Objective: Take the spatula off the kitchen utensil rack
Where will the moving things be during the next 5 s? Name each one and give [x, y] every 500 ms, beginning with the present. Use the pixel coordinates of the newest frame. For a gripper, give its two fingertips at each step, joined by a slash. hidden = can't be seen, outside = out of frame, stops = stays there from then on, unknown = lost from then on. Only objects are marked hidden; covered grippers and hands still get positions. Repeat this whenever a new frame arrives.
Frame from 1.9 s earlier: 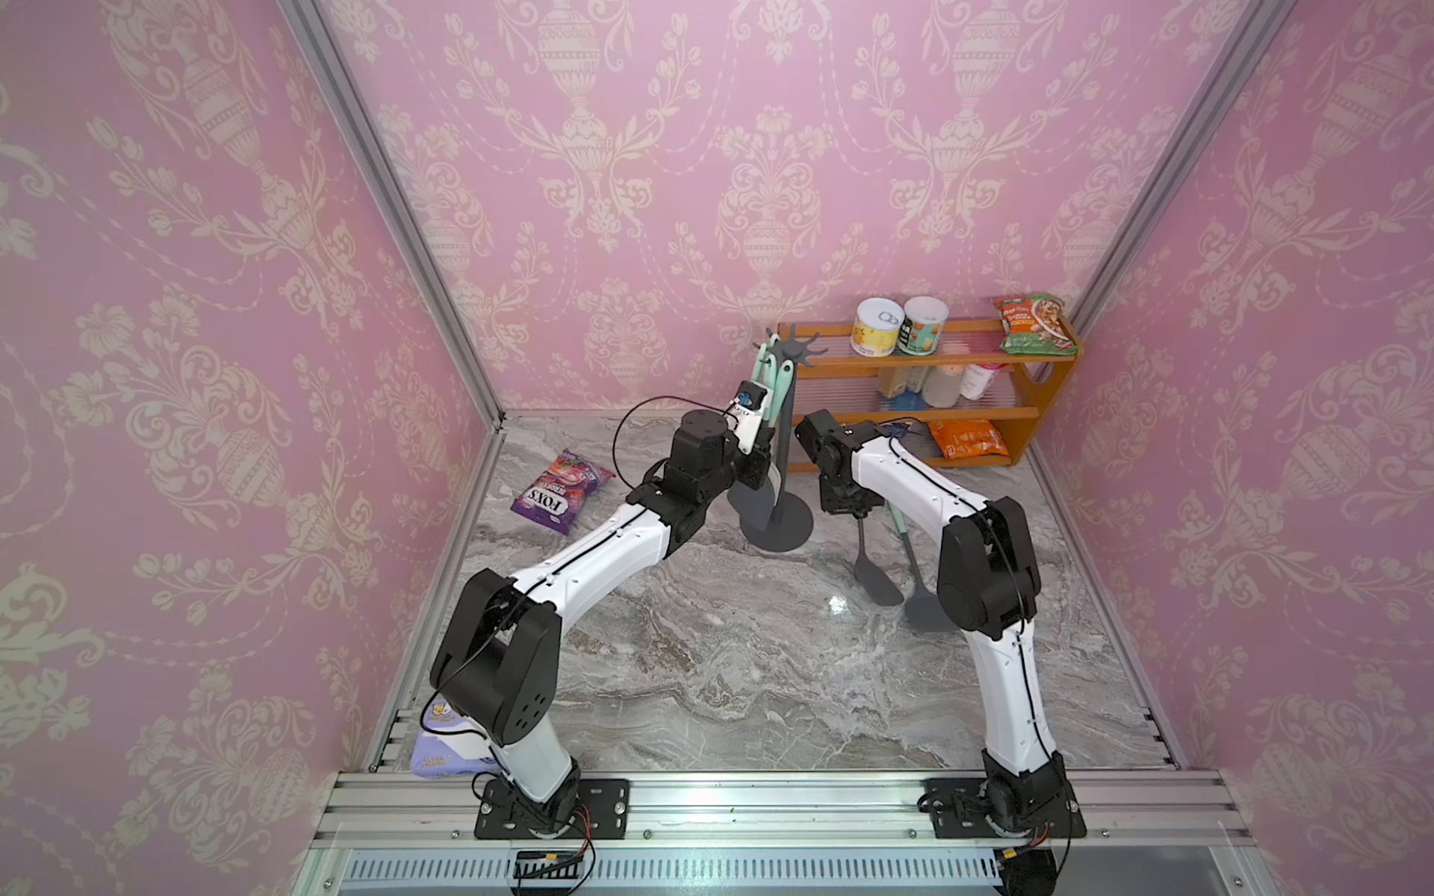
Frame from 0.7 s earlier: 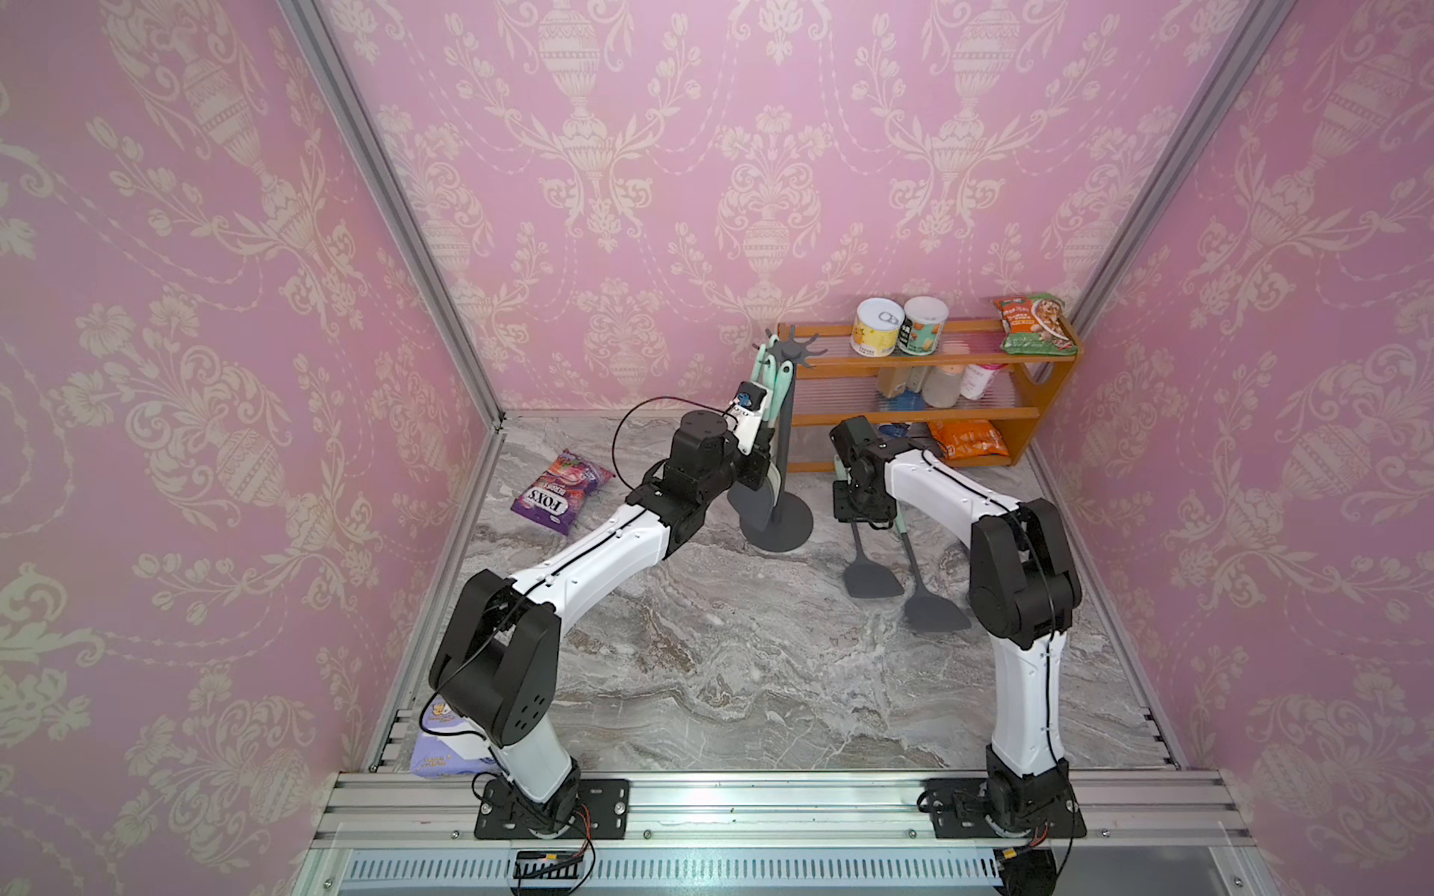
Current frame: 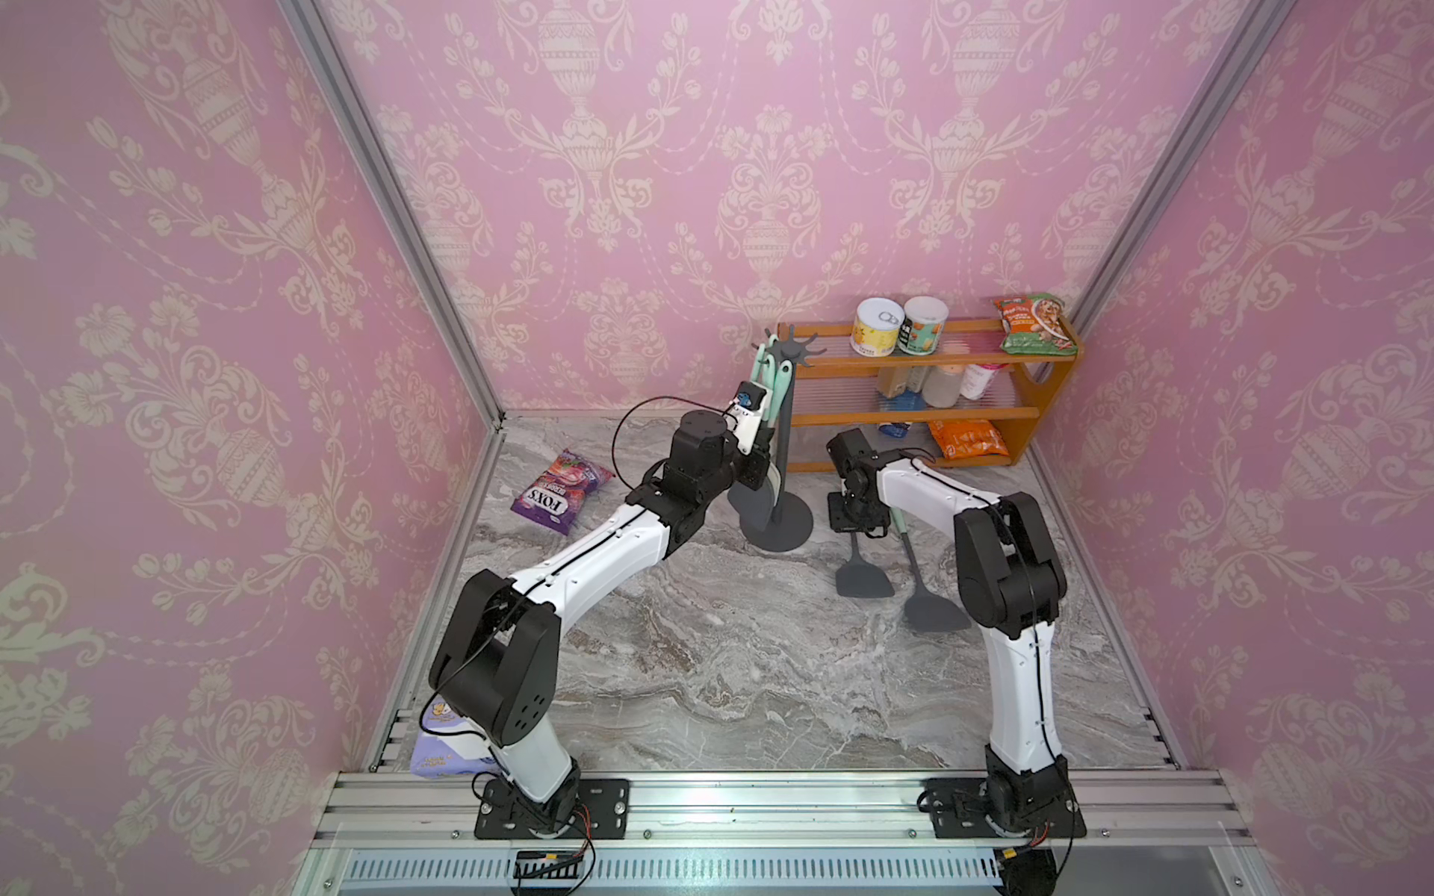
robot's right gripper: [848, 526]/[853, 526] [847, 540]/[853, 539] [842, 538]/[862, 536] [808, 477]/[829, 476] [787, 465]/[803, 461] [785, 438]/[799, 431] [779, 420]/[793, 411] [774, 421]/[782, 415] stops

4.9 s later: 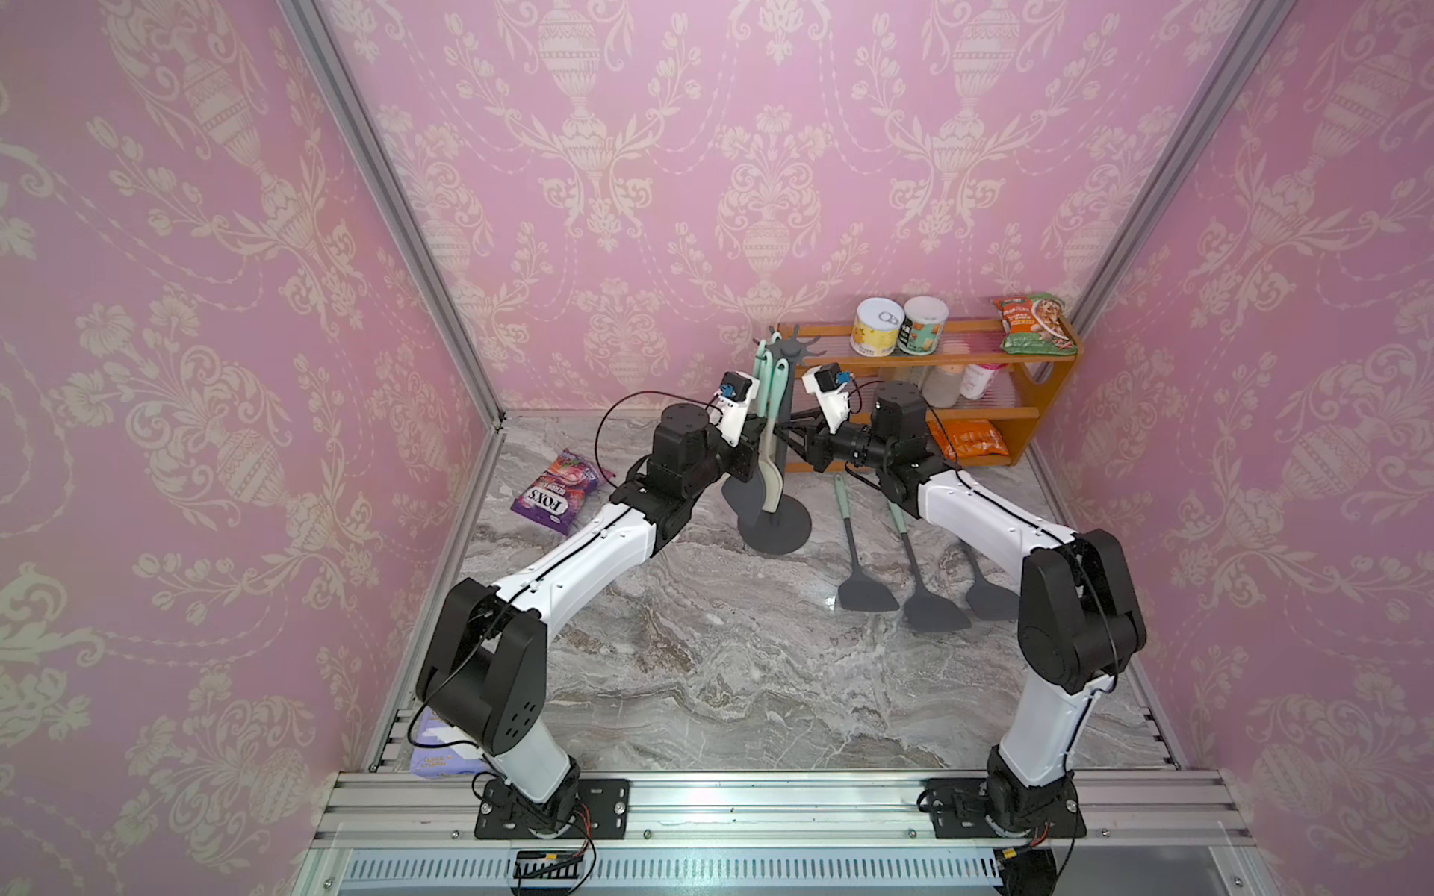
dark grey spatula with mint handle: [753, 441] [739, 452] [723, 443] [673, 463] [645, 515] [643, 557] [652, 559] [683, 549] [692, 558] stops
robot's left gripper: [759, 419]/[764, 422] [749, 423]/[755, 427] [735, 405]/[742, 408] [672, 422]/[680, 424] [641, 463]/[649, 463] [636, 504]/[643, 503] [648, 506]/[654, 506] [683, 502]/[689, 501] [694, 514]/[700, 514] [693, 522]/[701, 522] [698, 486]/[714, 485]

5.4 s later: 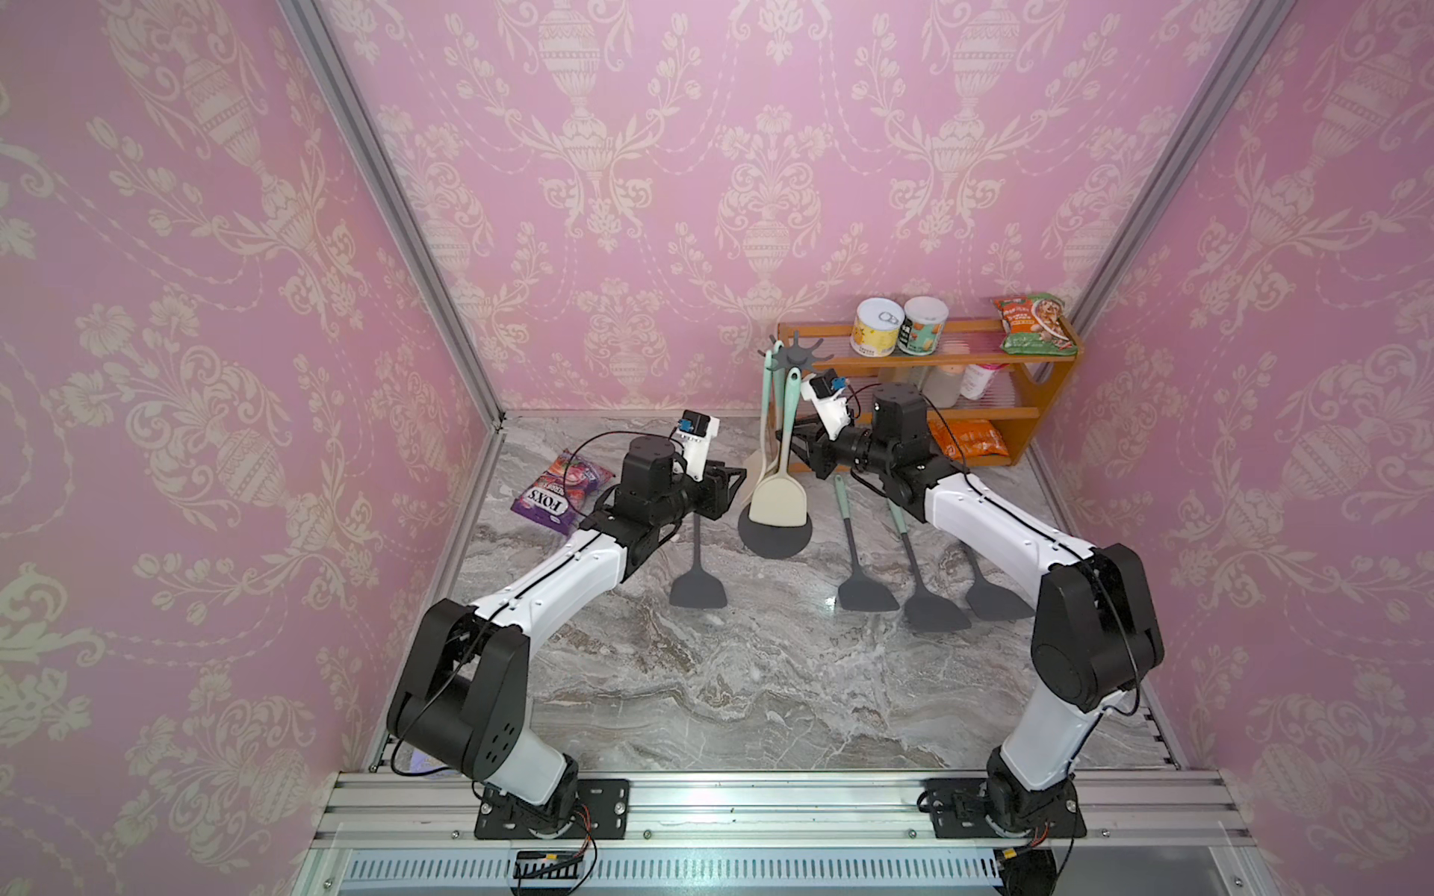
cream spatula with mint handle: [782, 459] [786, 459] [786, 457] [786, 457] [786, 456] [773, 465] [748, 487] [735, 506] [731, 491] [727, 476] [680, 505]
robot's left gripper: [725, 467]/[746, 474] [760, 440]/[782, 453] [772, 410]/[793, 421] [784, 404]/[804, 414] [795, 407]/[802, 411] [789, 410]/[797, 414] [775, 416]/[783, 420] [770, 423]/[778, 426] [764, 428]/[770, 431] [742, 407]/[749, 409] [642, 417]/[649, 417]

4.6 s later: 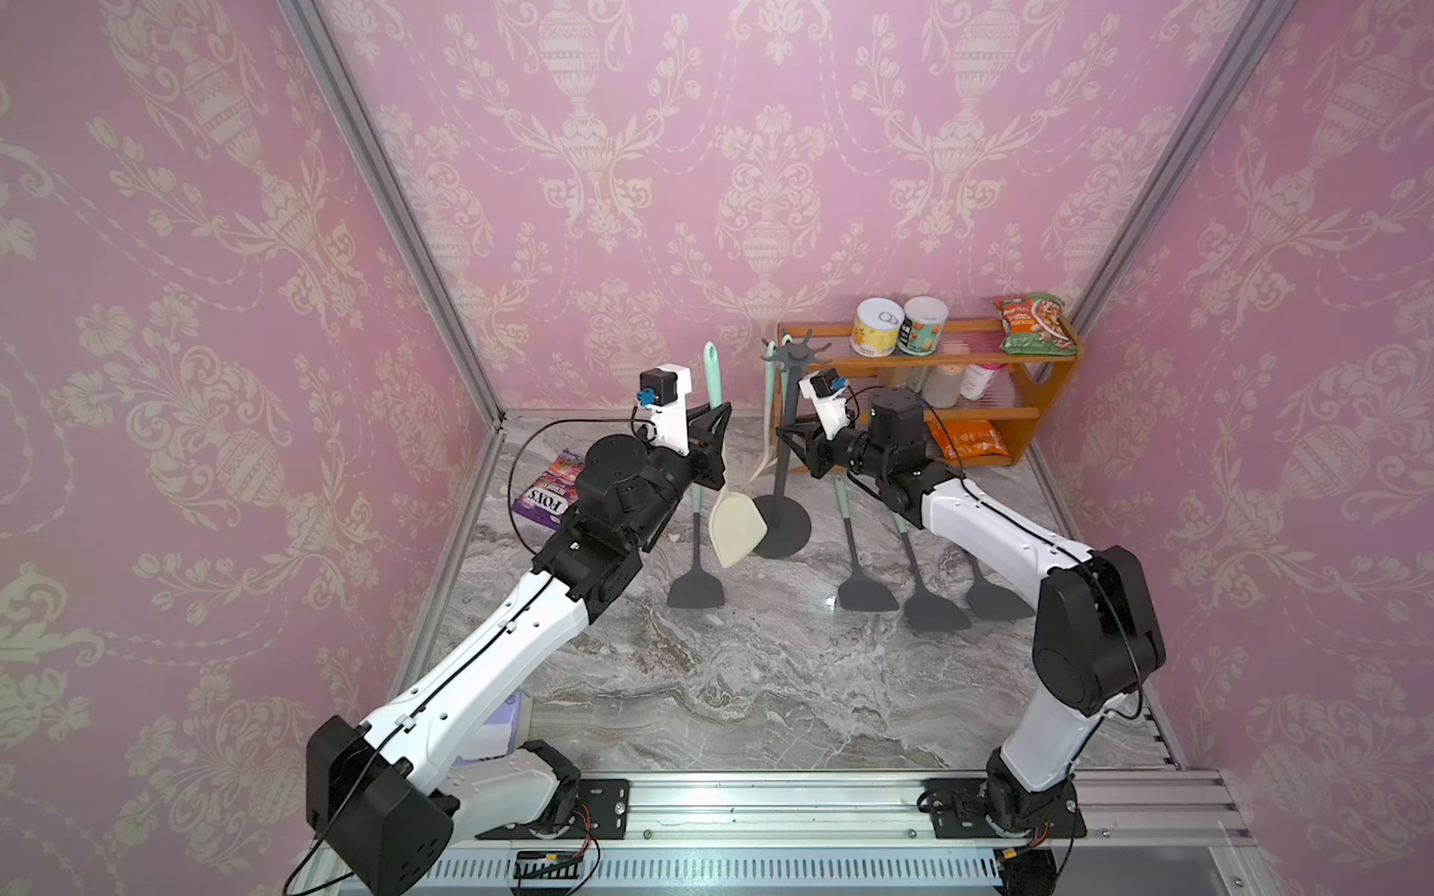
cream spatula with mint handle: [726, 473] [669, 513] [634, 539] stops
cream spatula with mint handle: [762, 432] [763, 432] [764, 433] [764, 434] [764, 435] [765, 436] [766, 437] [766, 443] [766, 453] stops
dark grey utensil rack: [782, 457] [783, 460] [785, 462] [786, 463] [786, 464] [786, 465] [786, 466] [788, 470] [791, 476] stops
robot's left gripper: [721, 405]/[728, 407] [636, 432]/[642, 432] [628, 471]/[632, 469] [639, 488]/[642, 486] [641, 493]/[644, 491] [643, 497]/[646, 495] [641, 495]/[646, 491] [625, 497]/[643, 487] [668, 433]/[689, 434] [721, 438]/[740, 451] [747, 443]/[765, 464]
robot's right gripper: [778, 430]/[785, 424] [781, 434]/[788, 427] [780, 438]/[786, 431] [780, 439]/[786, 431] [781, 440]/[787, 433] [782, 440]/[788, 433] [783, 442]/[789, 435] [783, 442]/[789, 435] [783, 449]/[788, 441] [787, 458]/[789, 449] [786, 463]/[789, 454]

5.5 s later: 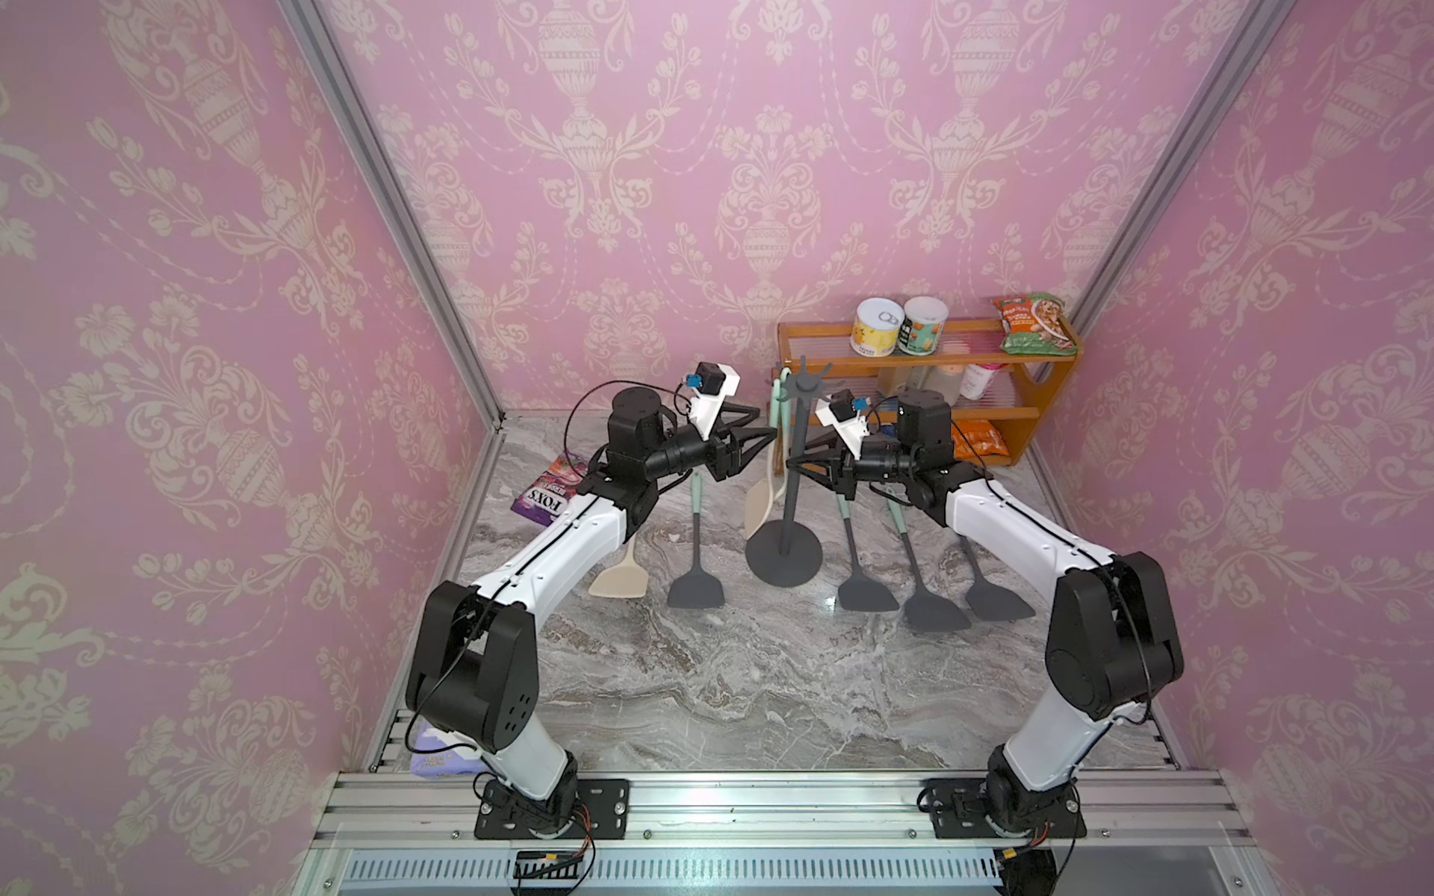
cream spatula with mint handle: [764, 466] [766, 470] [766, 475] [724, 482] [707, 474] [636, 489] [592, 525] [586, 563] [585, 566] [586, 548] [591, 542]
robot's left gripper: [760, 414]/[776, 433] [783, 423]/[789, 433] [783, 426]/[787, 431] [763, 424]/[768, 430] [746, 423]/[751, 429] [687, 418]/[694, 424] [611, 445]/[620, 447] [622, 491]/[631, 492] [596, 490]/[605, 491] [600, 470]/[607, 472] [606, 486]/[613, 487]

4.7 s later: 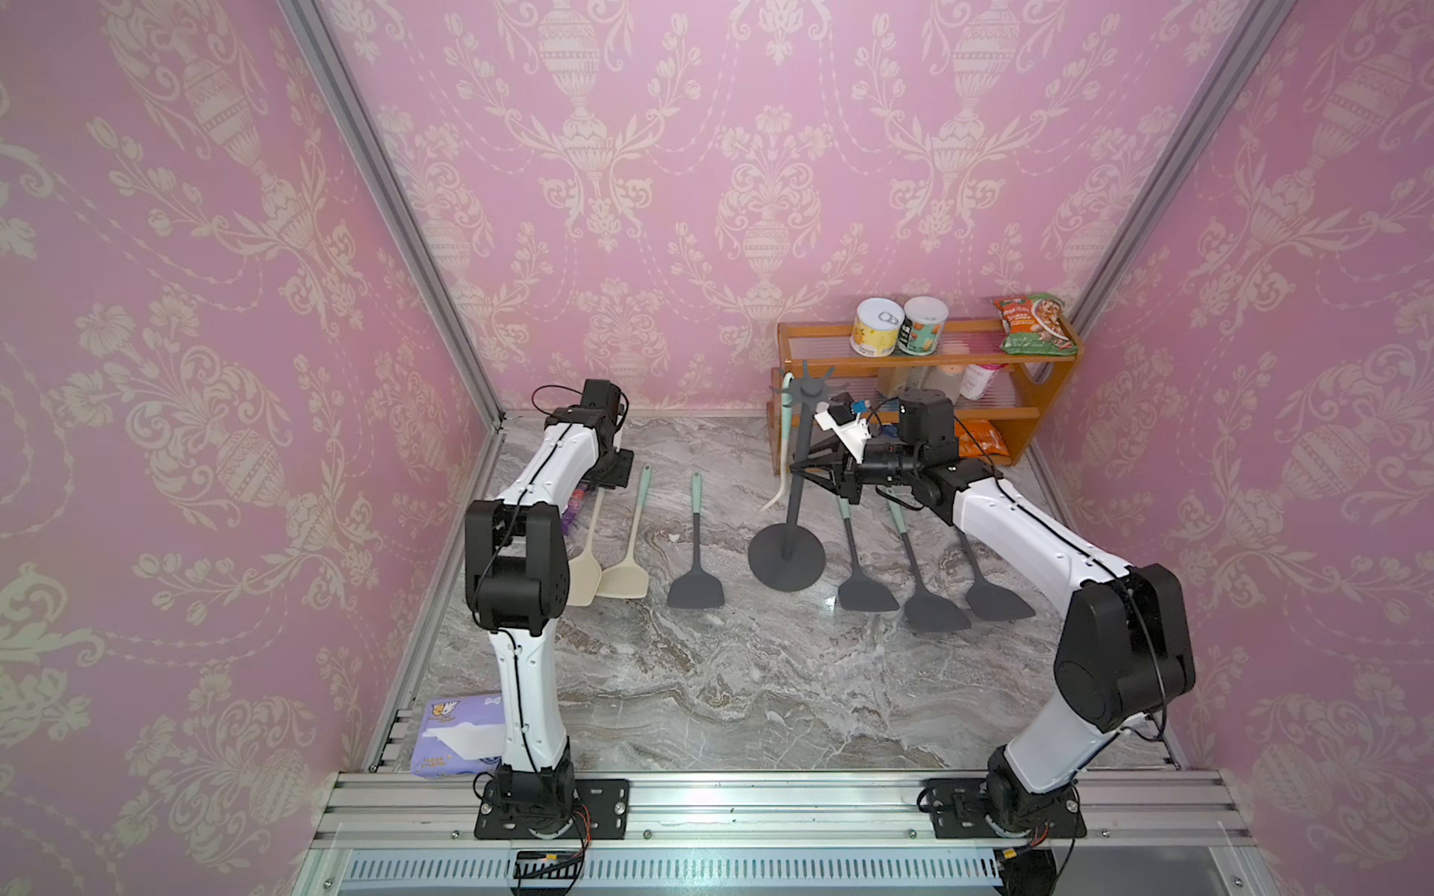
robot's left gripper: [602, 479]/[609, 481] [607, 488]/[614, 490] [610, 490]/[616, 491] [610, 499]/[617, 500] [605, 497]/[626, 499] [678, 438]/[699, 448] [748, 424]/[763, 443] [773, 414]/[787, 435] [790, 406]/[802, 426] stops

